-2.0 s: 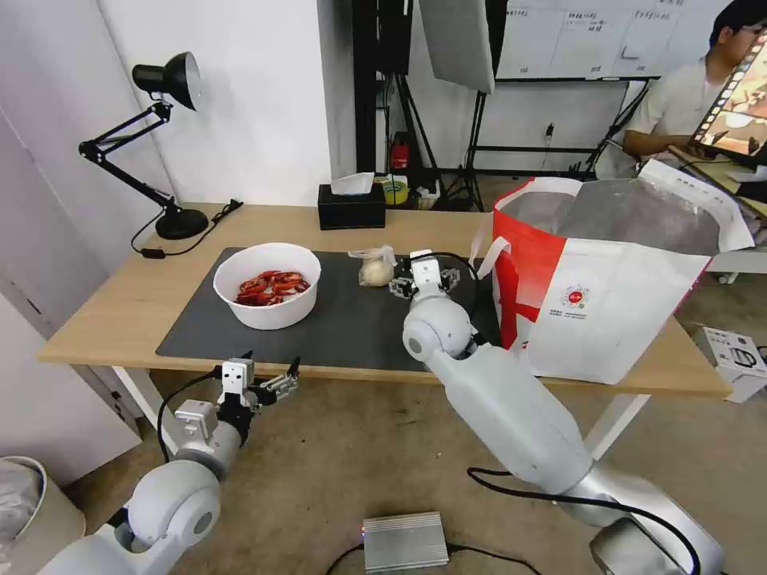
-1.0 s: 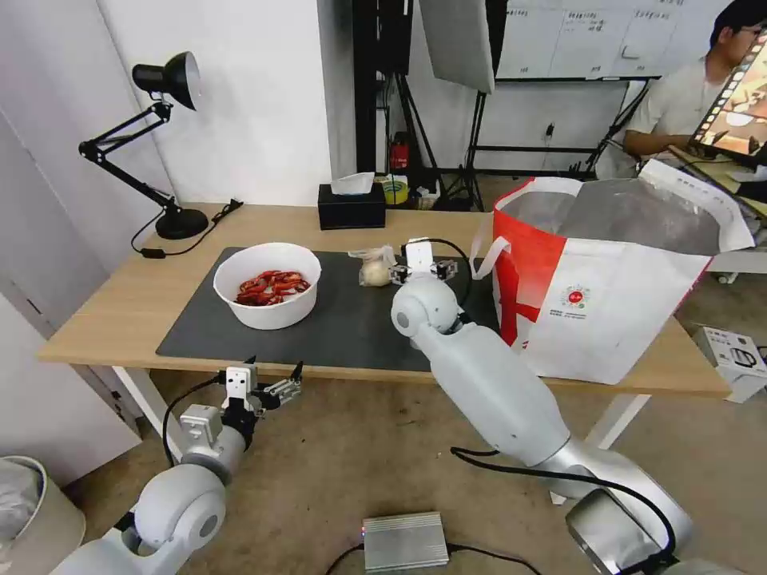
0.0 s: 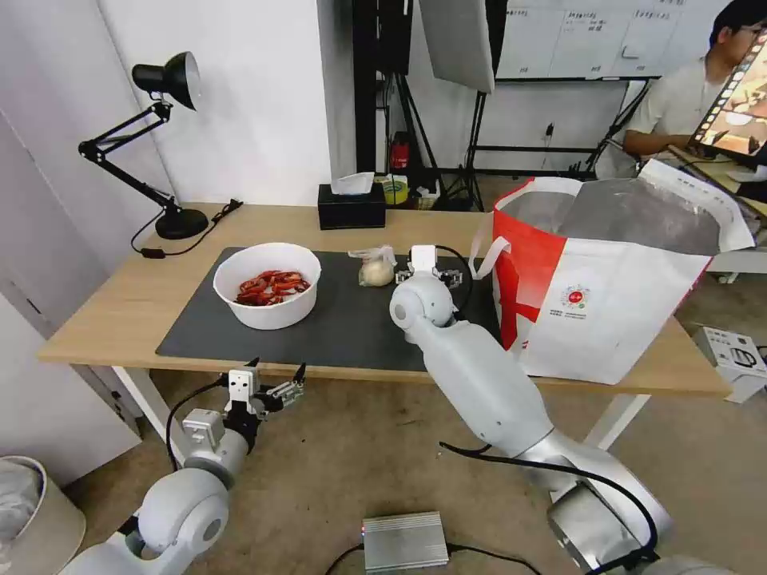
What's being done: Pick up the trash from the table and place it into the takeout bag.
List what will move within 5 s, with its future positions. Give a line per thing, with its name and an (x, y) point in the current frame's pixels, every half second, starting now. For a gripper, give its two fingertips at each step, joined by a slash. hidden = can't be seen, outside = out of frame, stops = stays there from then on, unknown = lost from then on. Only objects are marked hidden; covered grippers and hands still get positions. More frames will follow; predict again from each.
robot's right gripper: (453, 272)/(410, 272) (454, 270)/(411, 268) (458, 267)/(416, 264) (456, 270)/(415, 265) (454, 274)/(414, 268) (448, 274)/(408, 268) (446, 273)/(407, 267) (446, 275)/(412, 268) (436, 277)/(424, 274) (425, 277)/(425, 277) (420, 269)/(420, 269)

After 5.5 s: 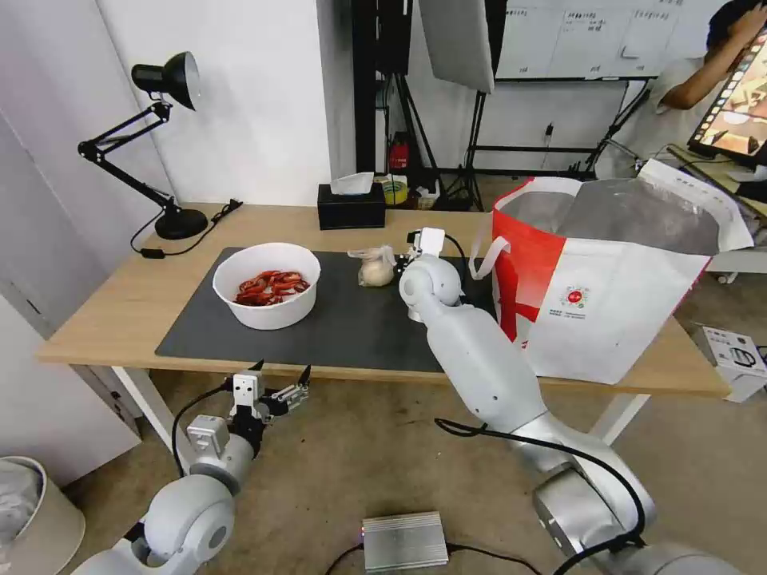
crumpled white tissue: hidden hidden hidden (433, 235) (451, 215) (480, 195) (519, 187) (562, 186) (581, 188) (586, 189) hidden
robot's right gripper: (415, 258)/(415, 258) (419, 245)/(419, 245) (426, 240)/(426, 240) (434, 235)/(433, 235) (446, 218)/(445, 218) (470, 200)/(470, 200) (515, 174)/(515, 174) (571, 168)/(571, 168) (579, 192)/(579, 192) (592, 190)/(565, 189) (616, 198)/(550, 195)

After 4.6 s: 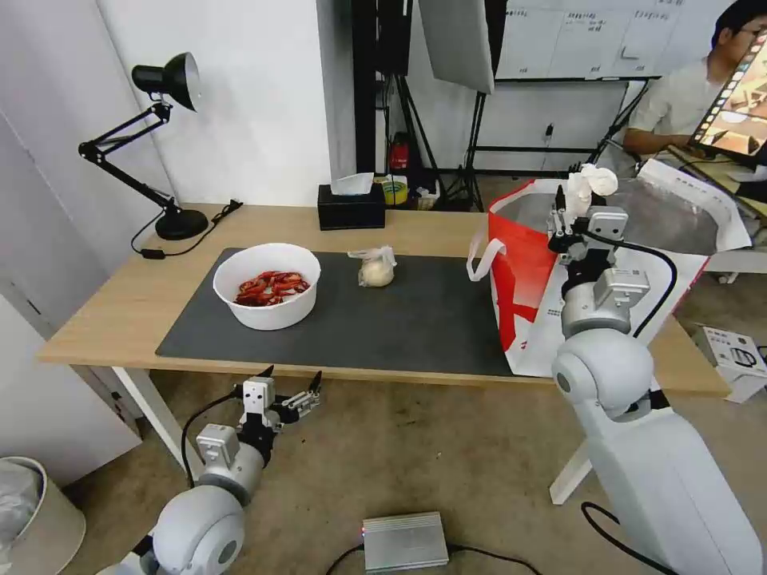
robot's left gripper: (271, 369)/(321, 373) (269, 368)/(320, 372) (269, 366)/(319, 370) (266, 364)/(316, 368) (261, 359)/(312, 363) (259, 359)/(310, 363) stops
robot's right gripper: (596, 192)/(561, 190) (621, 199)/(550, 195) (624, 193)/(551, 190) (548, 191)/(486, 197) (493, 290)/(440, 304) (506, 337)/(452, 349) (513, 369)/(459, 376) (515, 386)/(460, 393) (513, 383)/(458, 390) (492, 345)/(440, 354) (479, 313)/(431, 324)

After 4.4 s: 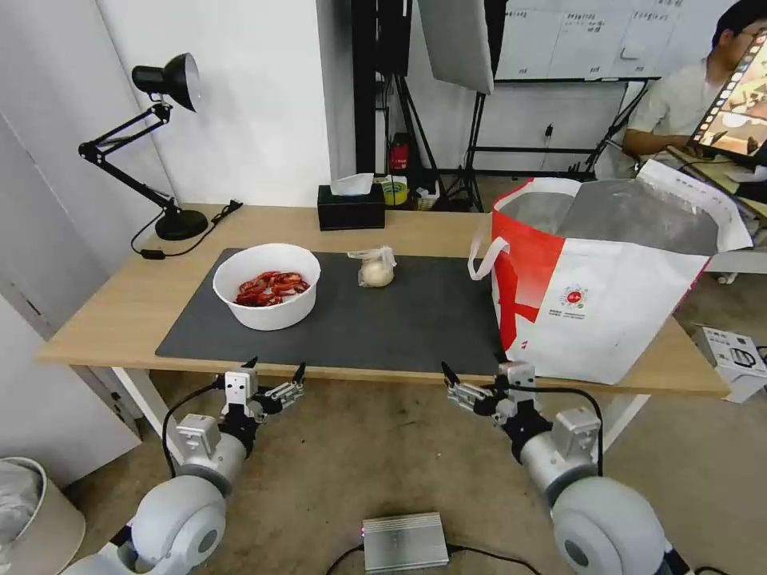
robot's left gripper: (255, 360)/(305, 364) (257, 363)/(308, 367) (256, 365)/(306, 368) (250, 367)/(301, 370) (248, 372)/(298, 374) (244, 374)/(295, 375) (242, 373)/(293, 374) (242, 373)/(293, 373) (245, 374)/(295, 375) stops
robot's right gripper: (497, 357)/(444, 366) (483, 320)/(434, 331) (467, 283)/(421, 294) (444, 261)/(401, 271) (426, 249)/(384, 258) (409, 254)/(368, 262) (402, 256)/(362, 264) (399, 259)/(360, 267) (399, 265)/(360, 272) stops

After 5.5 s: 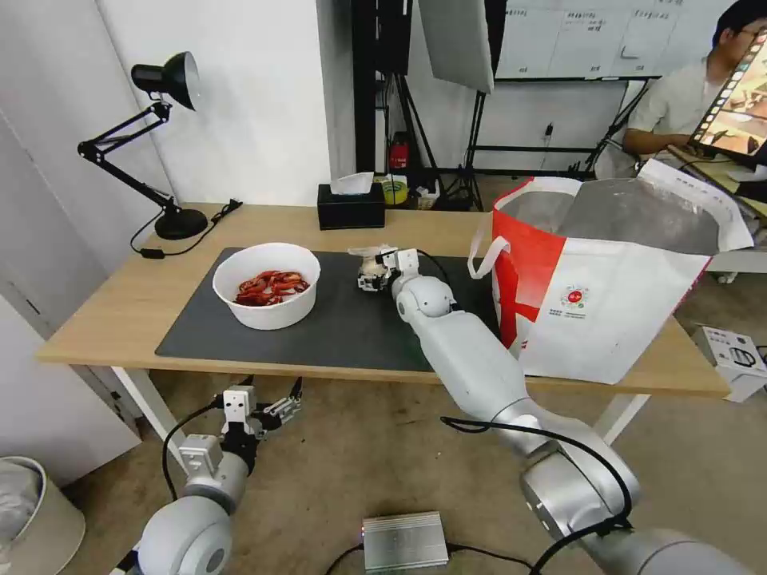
small plastic bag with bun: (375, 264) (375, 262) (376, 256) (378, 242) (379, 227) (403, 212) (443, 196) (482, 180) (548, 172) (558, 183) (567, 181)
robot's right gripper: (398, 268)/(361, 276) (388, 269)/(365, 273) (379, 269)/(374, 270) (386, 262)/(383, 263) (388, 242)/(385, 243) (390, 227)/(387, 228) (430, 206)/(426, 207) (480, 186)/(476, 187) (533, 179)/(529, 180) (551, 197)/(547, 197) (556, 197)/(552, 197)

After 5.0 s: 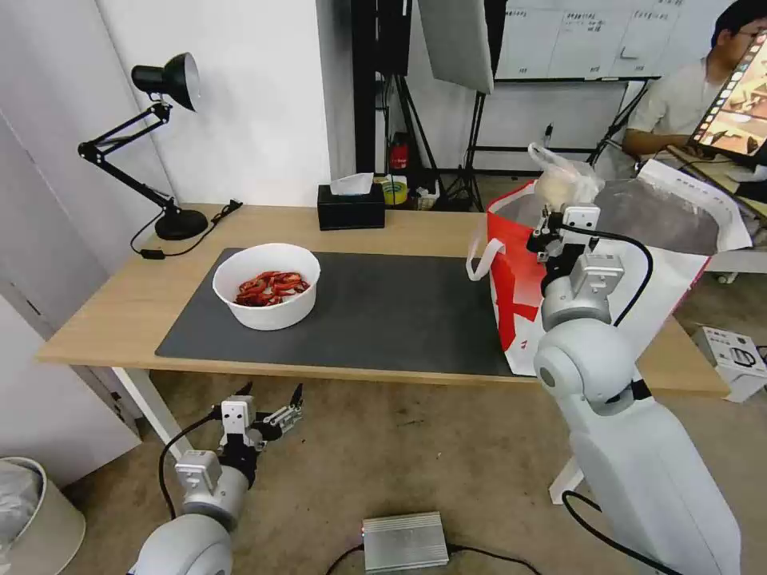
small plastic bag with bun: (567, 181) (582, 177) (596, 175) (599, 177) (597, 177) hidden hidden hidden hidden hidden hidden
robot's right gripper: (556, 197)/(552, 197) (571, 195)/(566, 194) (591, 188)/(587, 187) (593, 198)/(579, 195) (612, 202)/(561, 192) (625, 207)/(557, 193) (625, 202)/(556, 189) (533, 187)/(472, 191) (483, 305)/(432, 322) (500, 363)/(447, 378) (511, 388)/(456, 400)

